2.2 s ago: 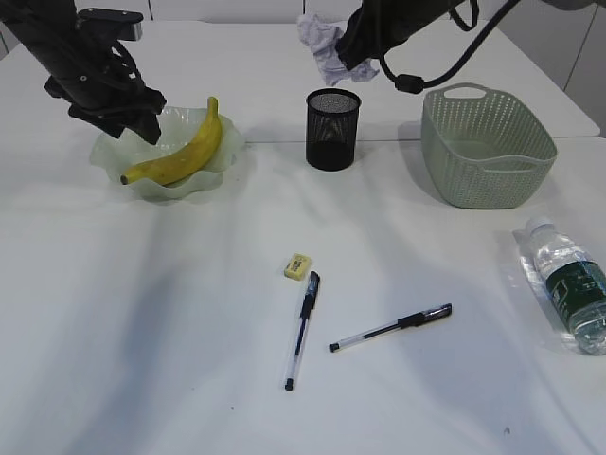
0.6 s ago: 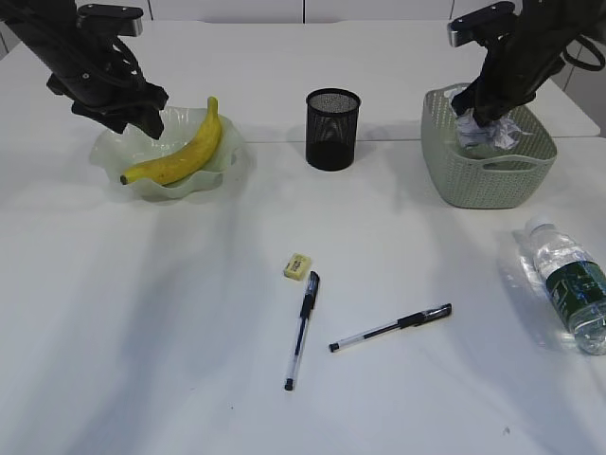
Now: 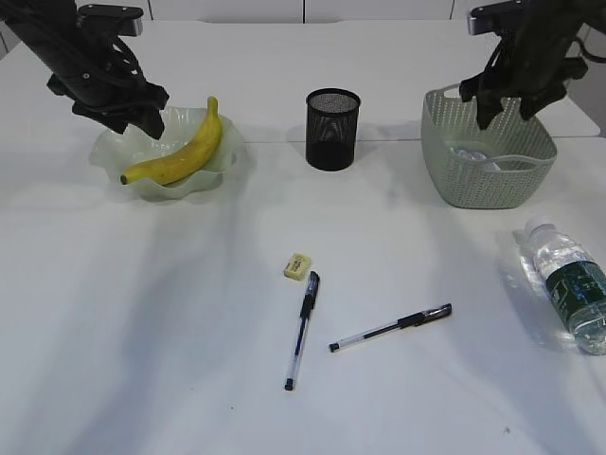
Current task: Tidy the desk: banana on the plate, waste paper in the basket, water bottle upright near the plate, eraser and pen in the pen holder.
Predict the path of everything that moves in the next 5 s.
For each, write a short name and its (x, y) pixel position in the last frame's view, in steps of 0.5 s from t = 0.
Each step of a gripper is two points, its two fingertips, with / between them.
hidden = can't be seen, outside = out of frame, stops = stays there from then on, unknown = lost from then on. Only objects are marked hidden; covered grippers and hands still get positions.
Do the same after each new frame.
robot's left gripper: (136, 123)/(167, 128) (135, 128)/(166, 134) (133, 135)/(164, 140) (132, 140)/(163, 145) (136, 141)/(167, 145) (135, 152)/(166, 155) (132, 160)/(163, 164) (131, 161)/(162, 164) (130, 164)/(161, 168) (130, 170)/(161, 173) (130, 171)/(161, 174)
robot's right gripper: (483, 121)/(521, 112) (510, 47)/(554, 40) (525, 71)/(572, 64) (550, 108)/(598, 98) (571, 173)/outside (534, 186)/(583, 180) (534, 198)/(592, 193) (545, 250)/(604, 245) (557, 251)/outside (556, 253)/outside (543, 257)/(591, 253)

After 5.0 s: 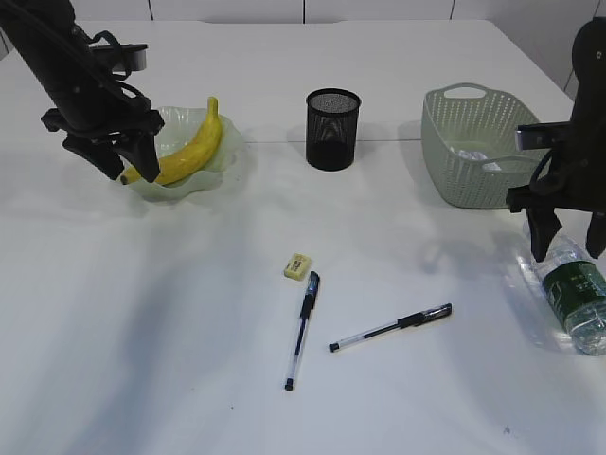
clear water bottle with green label: (569, 286) (571, 286) (574, 286) (572, 287) (571, 287) (570, 287) (570, 288) (569, 290) (571, 293) (572, 293) (583, 296)
robot's right gripper: (543, 257)/(591, 253) (547, 250)/(592, 251) (544, 248)/(585, 245) (547, 258)/(587, 253) (546, 258)/(587, 253) (545, 258)/(588, 254) (542, 259)/(587, 255) (538, 265)/(583, 262) (538, 269)/(582, 266) (541, 271)/(585, 267) (556, 274)/(600, 266)

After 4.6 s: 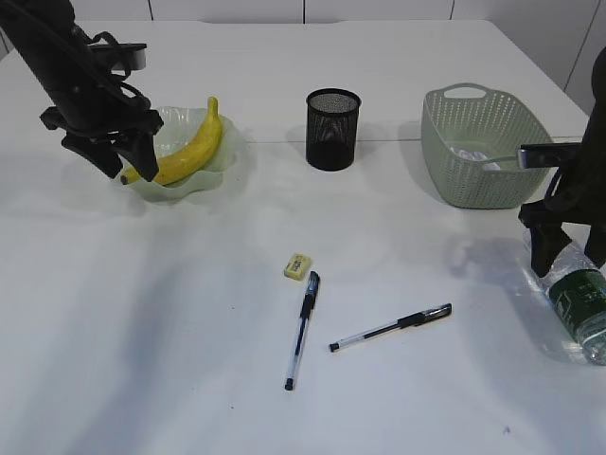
clear water bottle with green label: (576, 295) (586, 297) (589, 295) (574, 262) (554, 227) (514, 179) (483, 118) (460, 91) (436, 60) (407, 23) (379, 6)
robot's left gripper: (129, 169)/(160, 173) (125, 169)/(156, 173) (124, 169)/(156, 173) (124, 169)/(156, 173) (125, 169)/(156, 173) (169, 161)/(198, 156) (212, 141)/(237, 131) (216, 138)/(241, 128) stops
robot's right gripper: (545, 272)/(589, 267) (556, 274)/(600, 266) (564, 273)/(593, 267) (546, 249)/(576, 247) (533, 200)/(565, 202) (489, 152)/(515, 159) (458, 77)/(478, 87) (442, 49)/(460, 63) (423, 6)/(435, 16) outside outside

